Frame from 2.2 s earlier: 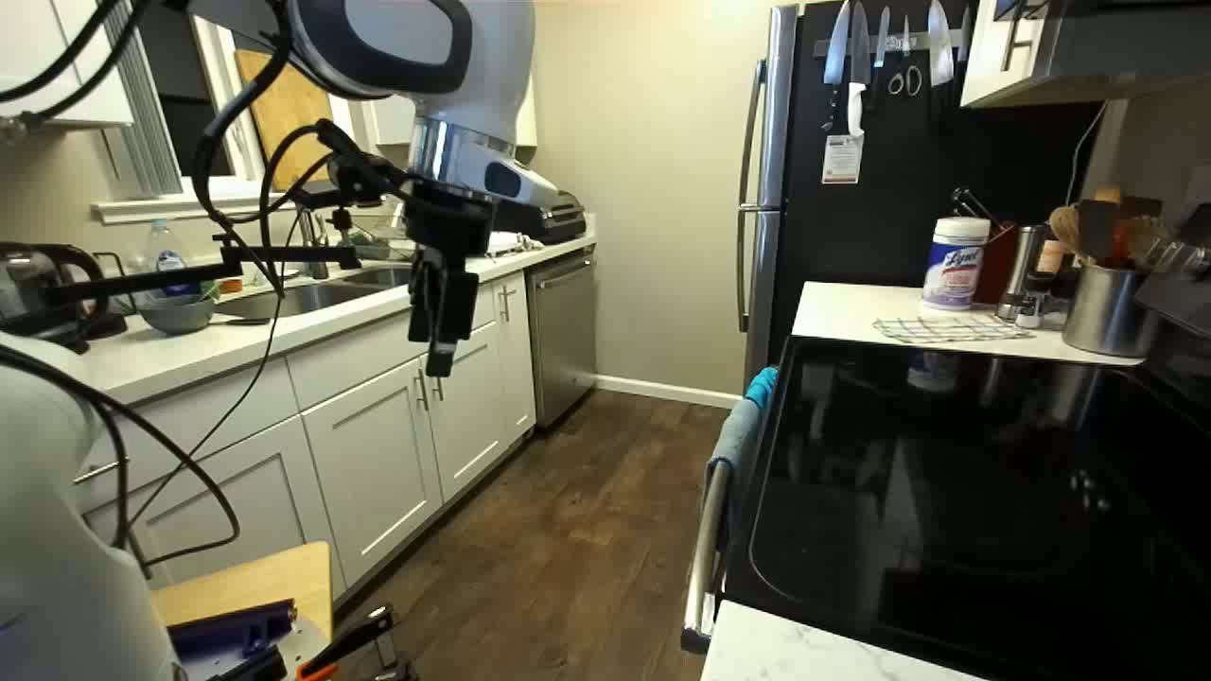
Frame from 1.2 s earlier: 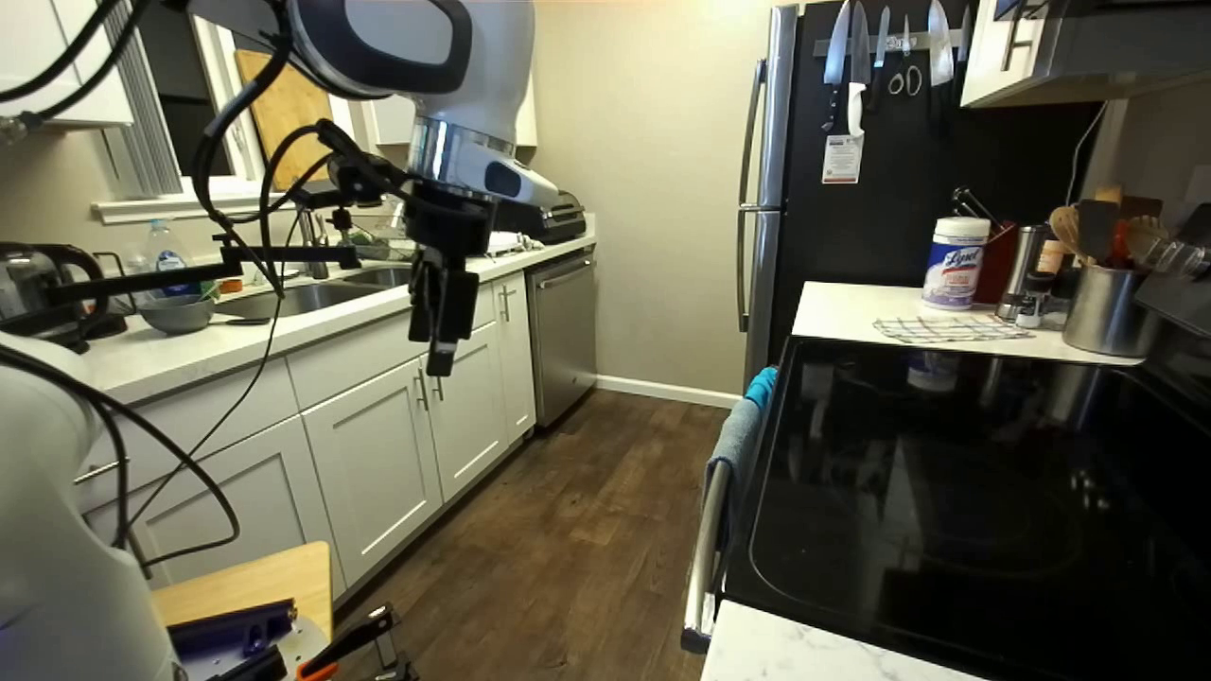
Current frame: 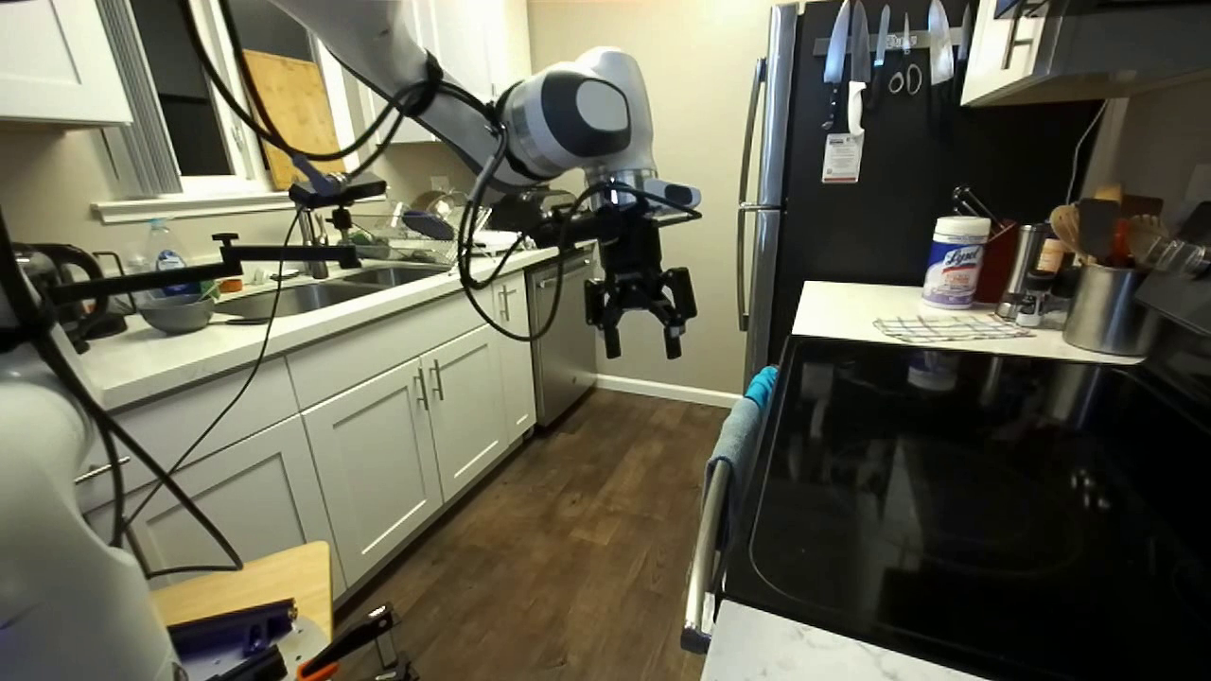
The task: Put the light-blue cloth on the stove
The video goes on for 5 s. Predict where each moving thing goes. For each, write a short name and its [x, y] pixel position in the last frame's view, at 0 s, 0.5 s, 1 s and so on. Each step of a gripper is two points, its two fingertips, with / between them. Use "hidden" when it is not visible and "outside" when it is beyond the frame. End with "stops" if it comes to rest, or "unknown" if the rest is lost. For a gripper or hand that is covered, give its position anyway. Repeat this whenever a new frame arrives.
gripper: [671, 358]/[616, 359] [700, 360]/[645, 365] [702, 360]/[648, 366] [703, 361]/[649, 366] [731, 361]/[678, 365] [736, 378]/[685, 382] [740, 404]/[690, 407] [743, 415]/[694, 417] [757, 421]/[707, 421] [760, 416]/[710, 417] [747, 418]/[704, 420]

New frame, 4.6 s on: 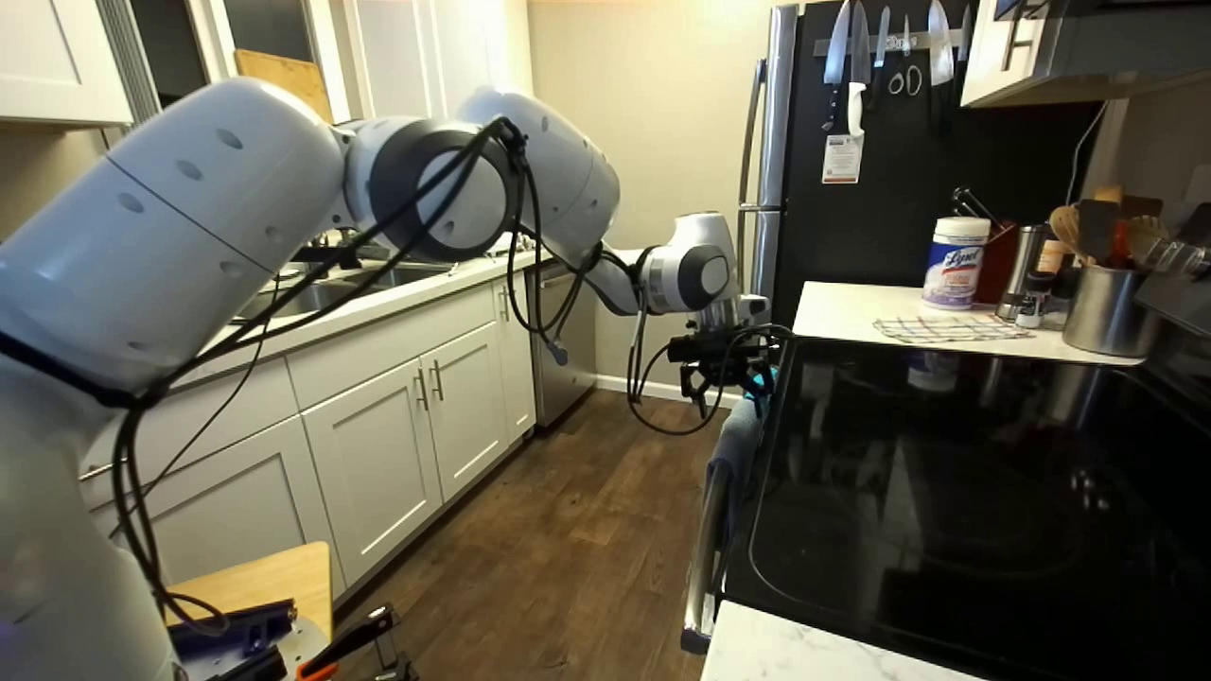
gripper: [758, 416]/[708, 417] [745, 420]/[707, 422] [744, 422]/[728, 422] [752, 426]/[717, 427] [749, 431]/[730, 432] [749, 426]/[731, 427] [760, 350]/[741, 354] [764, 343]/[721, 350] [752, 394]/[705, 398] [739, 418]/[716, 420] [746, 417]/[711, 419]

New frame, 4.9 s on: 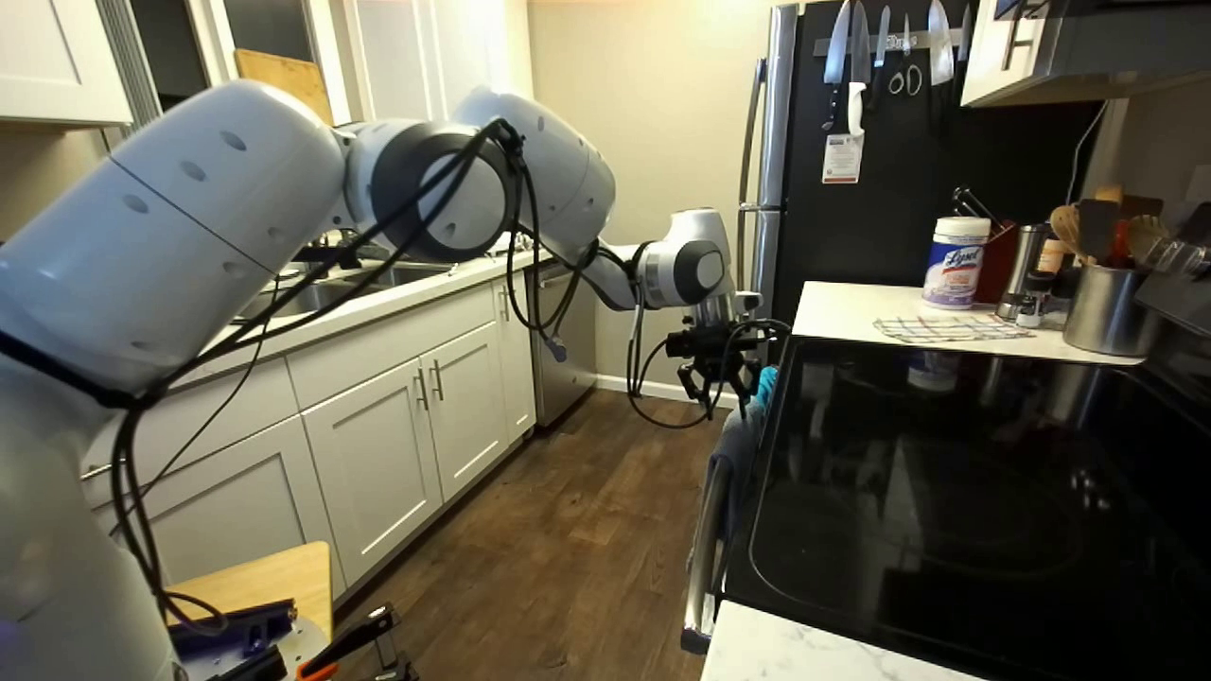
light-blue cloth: [730, 460] [730, 460] [730, 460] [730, 460] [730, 455] [735, 441] [741, 424] [759, 409] [778, 394] [815, 395] [858, 401]
gripper: [743, 418]/[715, 419] [750, 419]/[706, 421] [744, 424]/[724, 425] [738, 422]/[734, 422] [741, 418]/[737, 418] [753, 383]/[749, 384] [763, 354]/[759, 354] [804, 313]/[800, 314] [854, 319]/[850, 320] [890, 323]/[885, 324] [964, 339]/[958, 340]

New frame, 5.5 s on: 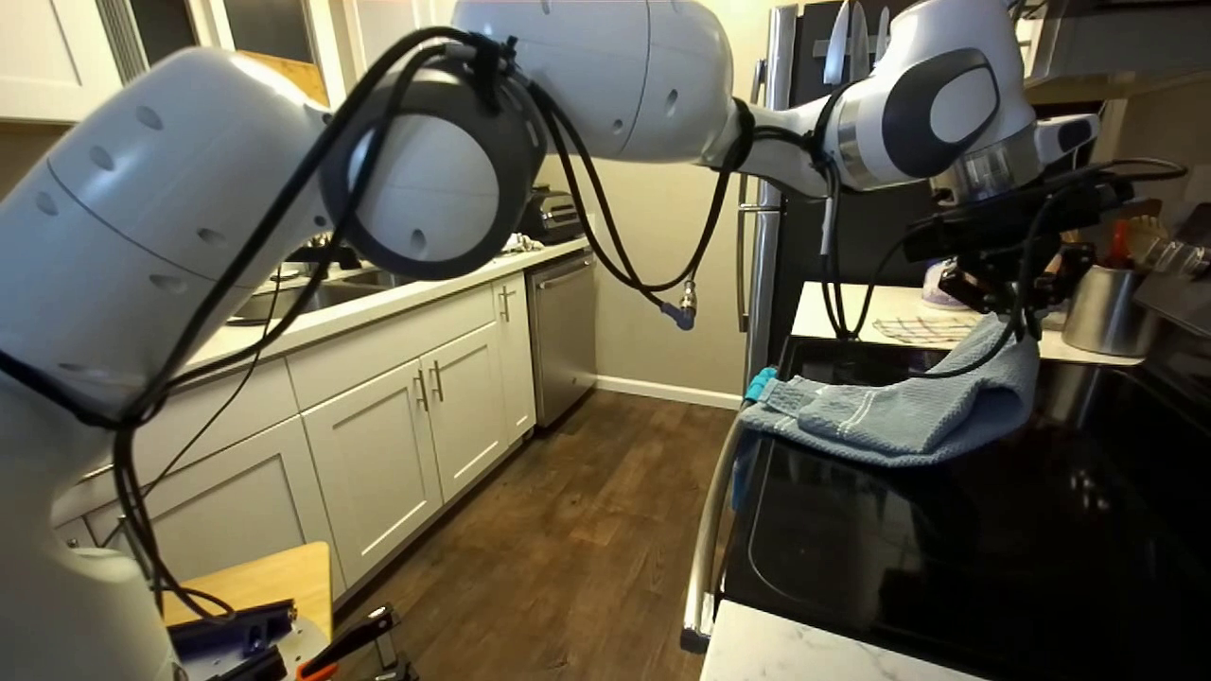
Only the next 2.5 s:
light-blue cloth: [904, 409] [929, 448] stops
gripper: [1037, 338]/[1030, 338] [1055, 335]/[1011, 339] [1034, 316]/[952, 326] [943, 294]/[870, 304] [891, 288]/[826, 297] [856, 287]/[796, 295]

